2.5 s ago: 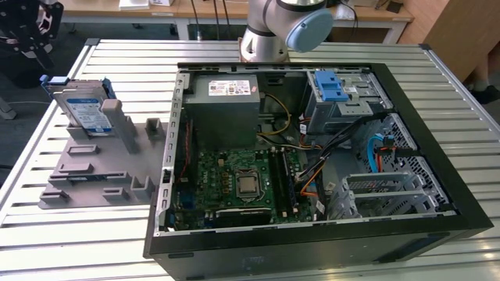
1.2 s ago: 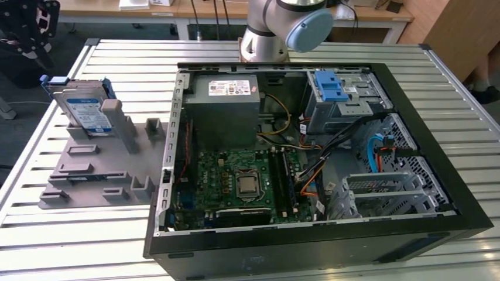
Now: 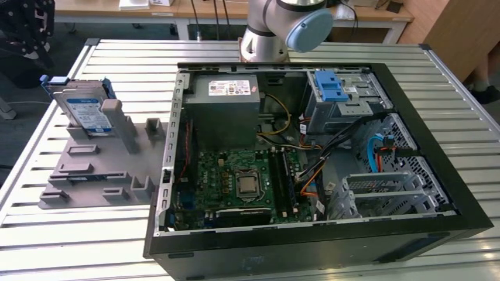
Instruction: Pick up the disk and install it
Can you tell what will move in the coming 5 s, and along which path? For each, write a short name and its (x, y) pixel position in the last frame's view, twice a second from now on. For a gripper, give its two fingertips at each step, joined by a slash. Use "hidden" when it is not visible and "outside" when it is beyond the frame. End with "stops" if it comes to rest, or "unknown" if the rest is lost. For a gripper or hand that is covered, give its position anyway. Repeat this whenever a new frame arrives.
gripper: (49, 68)/(48, 68) (49, 68)/(49, 69) (50, 68)/(49, 69) (50, 68)/(49, 69) (49, 69)/(49, 69) (49, 69)/(49, 69) (50, 68)/(50, 69) (51, 68)/(50, 68) (54, 65)/(47, 72) (57, 61)/(44, 75) (60, 59)/(43, 80)

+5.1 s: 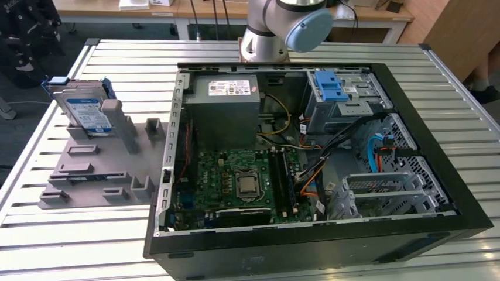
gripper: (61, 59)/(43, 80) (61, 61)/(44, 82) (61, 62)/(44, 83) (60, 63)/(45, 85) (61, 65)/(46, 87) (62, 66)/(47, 87) (62, 66)/(47, 87) (62, 67)/(47, 88) stops

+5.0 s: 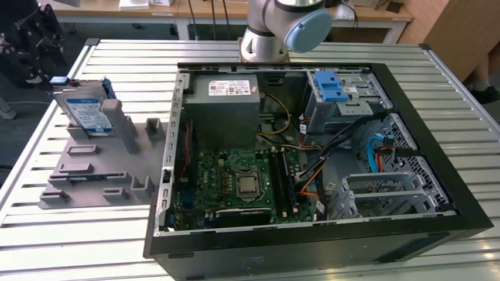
gripper: (64, 70)/(49, 91) (65, 71)/(50, 93) (65, 73)/(51, 94) (66, 74)/(52, 95) (67, 75)/(53, 97) (68, 77)/(54, 98) (68, 78)/(54, 99) (69, 80)/(55, 101) stops

